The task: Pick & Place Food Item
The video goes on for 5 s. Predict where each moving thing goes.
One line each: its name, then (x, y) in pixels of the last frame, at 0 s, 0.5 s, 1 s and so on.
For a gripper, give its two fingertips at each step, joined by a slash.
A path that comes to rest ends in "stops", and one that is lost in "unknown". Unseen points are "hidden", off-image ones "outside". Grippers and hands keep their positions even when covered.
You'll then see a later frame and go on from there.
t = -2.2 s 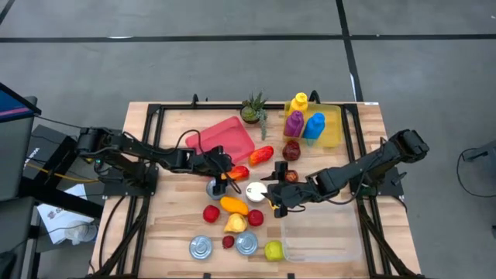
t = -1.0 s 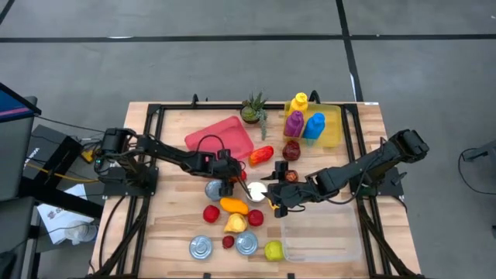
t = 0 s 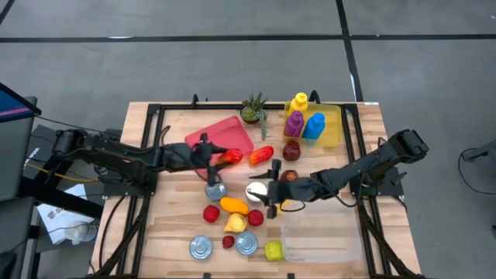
red-orange mango: (230, 158) (230, 159) (230, 159) (229, 160) (229, 161) (231, 162) (241, 169) (269, 183) (291, 208) (297, 219) (298, 224)
robot's left gripper: (231, 151)/(234, 161) (231, 153)/(232, 163) (231, 152)/(232, 163) (231, 152)/(232, 163) (231, 153)/(232, 164) (231, 154)/(233, 166) (229, 161)/(230, 177) stops
robot's right gripper: (247, 190)/(249, 177) (242, 171)/(244, 159) (240, 164)/(242, 150) (236, 164)/(237, 149) (228, 167)/(229, 153) (230, 169)/(230, 158) (239, 172)/(239, 162) (269, 185)/(268, 174) (292, 214)/(290, 203) (292, 222)/(291, 211) (287, 230)/(286, 216)

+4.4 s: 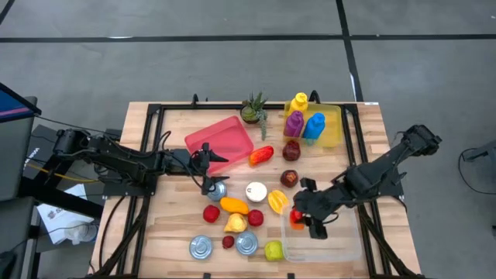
red-orange mango: (297, 219) (298, 223) (299, 227) (299, 230) stops
robot's left gripper: (229, 162)/(230, 177) (229, 162)/(230, 177) (229, 161)/(230, 177) (231, 159)/(231, 175) (236, 160)/(238, 175) (251, 152)/(253, 167) (261, 145)/(264, 159) (262, 146)/(264, 159) (262, 148)/(263, 160) (262, 150)/(263, 157) (268, 147)/(269, 155)
robot's right gripper: (295, 222)/(293, 210) (287, 227)/(286, 214) (289, 233)/(289, 218) (272, 217)/(274, 200) (256, 201)/(260, 184) (266, 185)/(270, 169) (272, 182)/(276, 166) stops

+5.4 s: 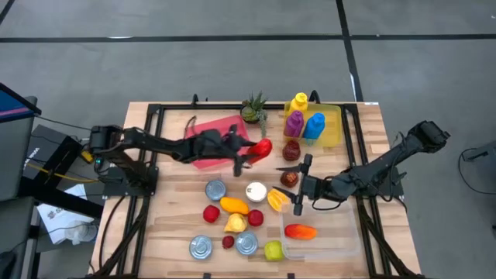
red-orange mango: (259, 151) (250, 164) (249, 170) (249, 172) (249, 174) (252, 177) (255, 181) (271, 198) (287, 215) (300, 227) (301, 225)
robot's left gripper: (258, 146)/(259, 154) (249, 160)/(249, 168) (249, 166)/(248, 174) (249, 167)/(248, 176) (249, 168)/(248, 176) (248, 166)/(247, 180) (234, 160)/(232, 179) stops
robot's right gripper: (272, 186)/(276, 170) (266, 179)/(269, 164) (257, 176)/(258, 162) (255, 175)/(255, 160) (255, 174)/(255, 167) (254, 176)/(254, 169) (262, 180)/(262, 173) (287, 188)/(287, 181) (309, 208)/(310, 200) (305, 217)/(305, 209) (301, 220)/(302, 213)

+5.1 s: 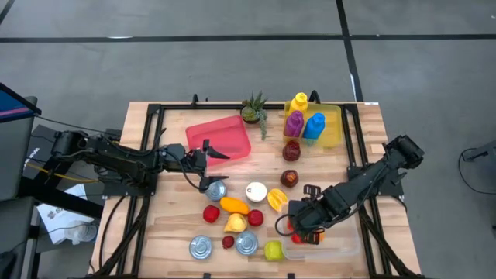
red-orange mango: (301, 225) (308, 224) (312, 222) stops
dark red pomegranate: (289, 178) (289, 178) (289, 178) (289, 178) (289, 178) (289, 178) (289, 178) (289, 178) (290, 178) (289, 176) (278, 168)
robot's left gripper: (230, 159)/(229, 177) (230, 159)/(229, 177) (230, 159)/(230, 177) (238, 161)/(238, 179) (254, 155)/(253, 172) stops
robot's right gripper: (301, 221)/(301, 212) (298, 225)/(300, 207) (275, 212)/(277, 194) (273, 185)/(278, 167) (293, 165)/(298, 150) (295, 167)/(299, 154) (292, 175)/(293, 161) (290, 183)/(290, 169) (290, 184)/(290, 171) (290, 179)/(290, 170) (279, 169)/(279, 159)

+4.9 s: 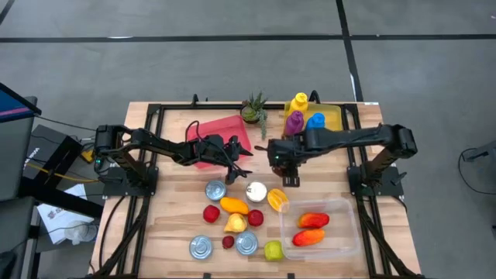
dark red pomegranate: (281, 167) (263, 170) (234, 183) (243, 177) (270, 184) (284, 198) (298, 211) (301, 220) (304, 228) (306, 229) (300, 228)
robot's right gripper: (282, 171)/(281, 161) (266, 174)/(265, 163) (239, 188)/(237, 175) (250, 184)/(249, 171) (274, 191)/(275, 179) (293, 199)/(295, 188) (301, 216)/(303, 205) (305, 230)/(306, 220) (304, 233)/(306, 219) (306, 235)/(309, 220) (297, 234)/(298, 219)

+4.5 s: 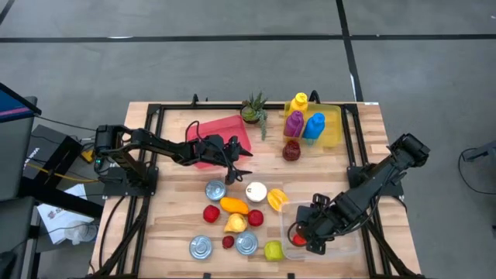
dark red pomegranate: (306, 229) (300, 228) (294, 226) stops
robot's right gripper: (306, 235)/(309, 220) (297, 234)/(298, 219) (303, 232)/(305, 213) (293, 229)/(296, 207) (266, 222)/(269, 198) (259, 218)/(261, 194) (269, 196)/(274, 174) (263, 161)/(272, 142) (277, 147)/(284, 132) (284, 152)/(290, 138) (287, 161)/(292, 147)

